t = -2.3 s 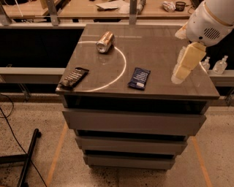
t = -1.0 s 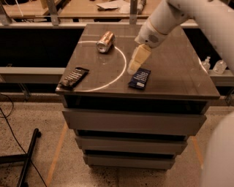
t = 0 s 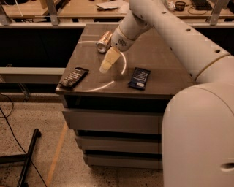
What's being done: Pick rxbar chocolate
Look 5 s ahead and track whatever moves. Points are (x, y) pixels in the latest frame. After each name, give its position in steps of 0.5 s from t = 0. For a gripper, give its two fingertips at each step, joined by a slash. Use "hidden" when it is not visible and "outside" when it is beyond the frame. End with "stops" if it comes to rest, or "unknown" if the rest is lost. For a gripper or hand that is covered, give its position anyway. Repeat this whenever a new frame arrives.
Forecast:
black chocolate rxbar: (74, 78) (74, 78) (74, 78) (74, 78) (74, 78) (74, 78) (74, 76) (75, 74) (75, 72) (78, 70) (82, 69)
robot gripper: (103, 72)/(104, 64) (85, 72)/(87, 63) (78, 74)/(80, 65) (76, 78)/(78, 69) (73, 87)/(76, 76) (72, 88)/(75, 76) (71, 87)/(73, 78) (72, 83)/(72, 77) (72, 79)/(73, 76) (75, 77)/(75, 74) (81, 67)/(81, 65)

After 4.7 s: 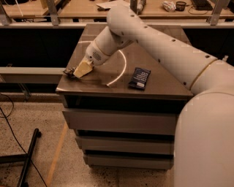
black chocolate rxbar: (78, 69) (83, 69) stops
robot gripper: (76, 76)/(76, 73) (84, 63)/(83, 60) (86, 58)/(85, 56) (86, 59)/(85, 56) (87, 60)/(87, 57) (86, 68)/(89, 57) (88, 76)/(91, 61) (87, 76)/(90, 62) (87, 72)/(88, 62) (86, 73)/(87, 65) (86, 71)/(87, 63)

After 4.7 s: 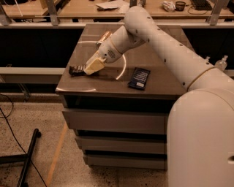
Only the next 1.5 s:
black chocolate rxbar: (84, 70) (83, 67) (83, 65) (83, 64)
robot gripper: (86, 73)/(87, 65) (86, 70)/(87, 62) (86, 68)/(87, 61) (86, 67)/(87, 60)

